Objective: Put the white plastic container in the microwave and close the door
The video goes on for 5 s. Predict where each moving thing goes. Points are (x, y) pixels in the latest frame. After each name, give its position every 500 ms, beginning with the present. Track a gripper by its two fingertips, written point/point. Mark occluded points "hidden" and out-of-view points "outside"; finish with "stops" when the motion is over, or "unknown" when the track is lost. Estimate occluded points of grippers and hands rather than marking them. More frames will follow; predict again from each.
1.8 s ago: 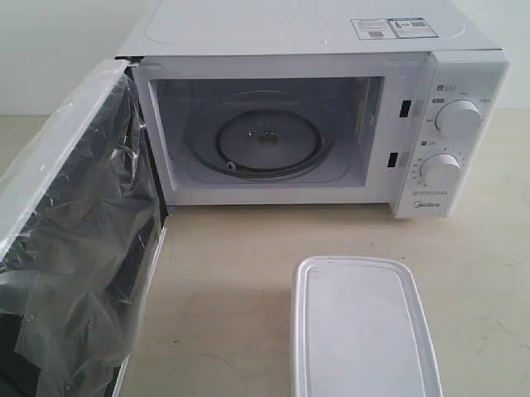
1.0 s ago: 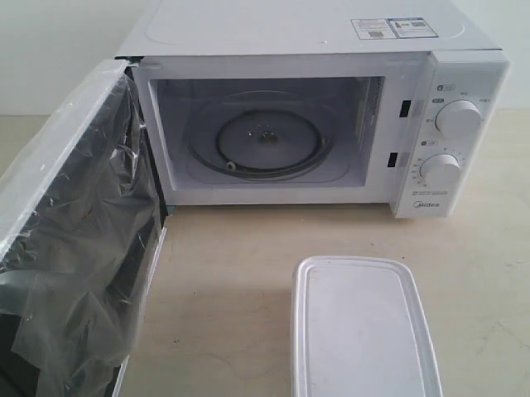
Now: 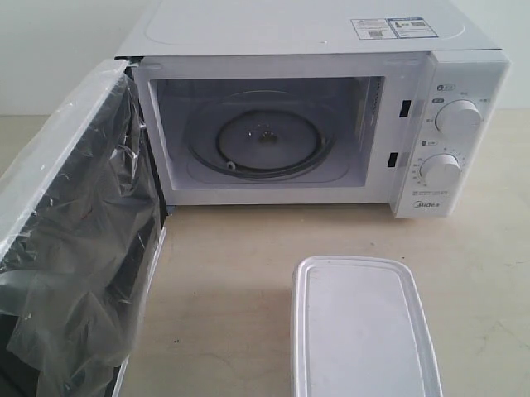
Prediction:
robot's right gripper: outside outside outside outside (495, 106)/(495, 106) (453, 270)/(453, 270) (456, 317)/(456, 317) (504, 256)/(504, 256) outside (463, 283)/(478, 292) (446, 279)/(471, 297)

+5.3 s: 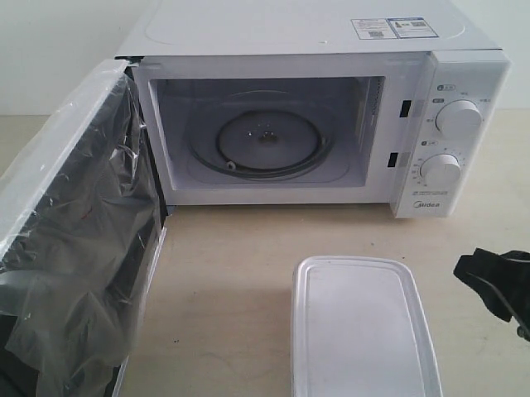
robot's right gripper: (458, 263)/(484, 278) (476, 233)/(498, 249) (458, 194)/(486, 210) (436, 241)/(467, 255) (437, 196)/(457, 216) (432, 249)/(443, 271) (438, 320)/(455, 343) (421, 330)/(438, 352) (417, 330)/(434, 352) (409, 322)/(425, 346) (409, 320)/(425, 344)

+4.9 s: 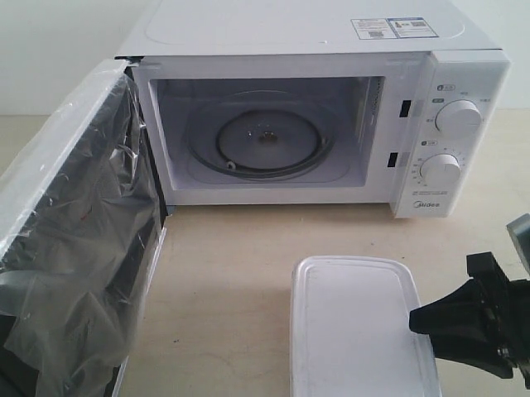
white plastic container: (361, 337) (357, 337) (347, 328) (342, 328) (314, 270) (293, 264) (285, 260) (279, 242) (286, 221) (292, 201) (303, 195)
robot's right gripper: (409, 320)/(424, 344) (403, 332)/(420, 353) (409, 342)/(411, 345) (405, 338)/(407, 340) (378, 277)/(379, 279) (354, 259)/(356, 260) (341, 258)/(343, 259) (331, 241)/(333, 242) (333, 202)/(335, 204) (342, 193)/(345, 194) (346, 189)/(349, 190)

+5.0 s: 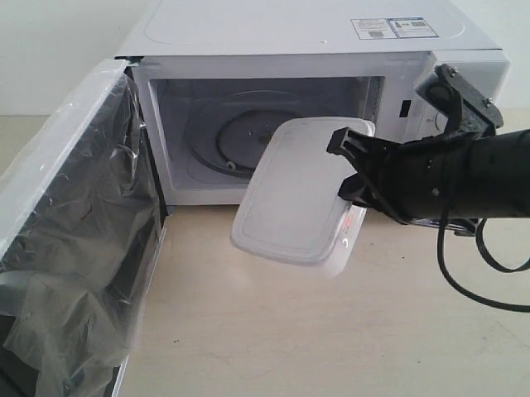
white plastic container: (303, 195) (283, 160) (272, 145) (267, 130) (265, 122) (266, 119) (270, 122) (270, 121) (273, 130) stops
robot's right gripper: (346, 189)/(349, 190) (322, 174)/(323, 177) (304, 159)/(306, 161) (297, 138)/(298, 141) (284, 135)/(284, 137) (281, 127)/(282, 130) (287, 127)/(288, 130) (285, 126)/(286, 128) (283, 112)/(290, 132) (261, 112)/(271, 131) (262, 163)/(268, 166)

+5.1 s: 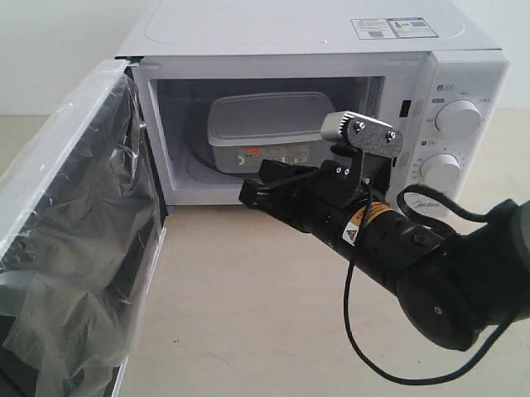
white plastic container: (273, 132) (273, 132) (273, 132) (270, 122) stops
robot's right gripper: (263, 167)/(263, 167) (269, 158)/(269, 158) (262, 159)/(262, 159) (266, 133)/(266, 133) (297, 162)/(297, 162) (311, 207)/(311, 207) (369, 220)/(369, 220) (434, 338)/(434, 338) (494, 350)/(494, 350) (488, 335)/(488, 335) (488, 333)/(488, 333)

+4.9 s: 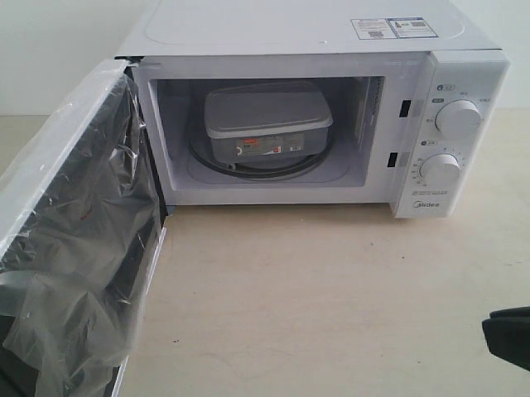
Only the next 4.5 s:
microwave door: (76, 250) (79, 251) (76, 250) (84, 253) (118, 263) (239, 230) (271, 201) (274, 182) (276, 166) (277, 150)
robot's left gripper: outside outside outside outside (51, 257)/(54, 258) (200, 163)/(203, 163) (224, 142)/(226, 142) (245, 79)/(247, 79) (243, 75)/(245, 75) (244, 92)/(246, 92)
robot's right gripper: (488, 333)/(488, 333) (488, 333)/(488, 333) (488, 334)/(488, 334) (488, 334)/(488, 334) (524, 248)/(524, 248) outside outside outside (471, 147)/(471, 147) (397, 131)/(397, 131)

